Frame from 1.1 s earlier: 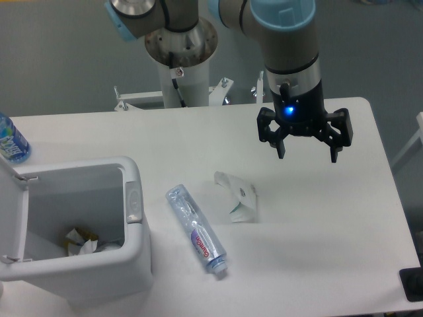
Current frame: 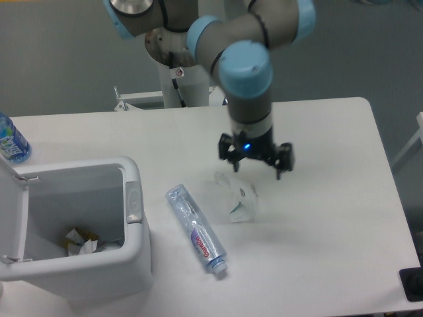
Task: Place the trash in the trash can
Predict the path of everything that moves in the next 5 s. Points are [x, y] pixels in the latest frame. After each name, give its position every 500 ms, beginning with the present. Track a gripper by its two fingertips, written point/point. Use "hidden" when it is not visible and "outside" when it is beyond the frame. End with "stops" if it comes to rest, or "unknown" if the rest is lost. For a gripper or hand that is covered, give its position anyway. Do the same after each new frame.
crumpled white plastic wrapper: [239, 197] [239, 197] [239, 197] [247, 204] [254, 210] [266, 215] [147, 198] [84, 206] [95, 225] [97, 229] [97, 229]
gripper: [278, 172]/[239, 165] [239, 185]/[205, 179] [254, 195]/[221, 191] [247, 193]/[247, 193] [258, 198]/[258, 198] [281, 207]/[281, 207] [173, 184]/[173, 184] [82, 189]/[63, 185] [136, 187]/[77, 181] [239, 230]/[200, 241] [245, 234]/[211, 249]

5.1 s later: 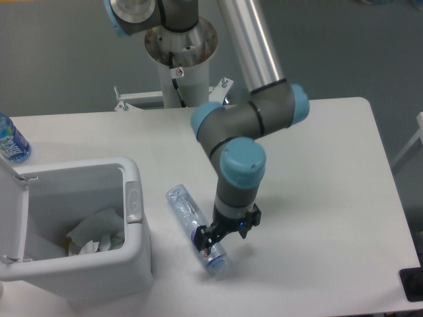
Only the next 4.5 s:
clear plastic water bottle: [196, 228] [196, 228] [197, 228] [200, 228] [208, 232] [238, 235] [238, 235] [169, 233] [100, 232] [86, 221]
gripper: [243, 234]/[210, 249] [231, 240]/[198, 254] [227, 245]/[194, 259] [225, 247]/[201, 257] [229, 252]/[205, 261] [255, 258]/[232, 267] [315, 234]/[282, 246] [194, 213]/[148, 214] [94, 233]/[44, 228] [99, 229]/[30, 222]

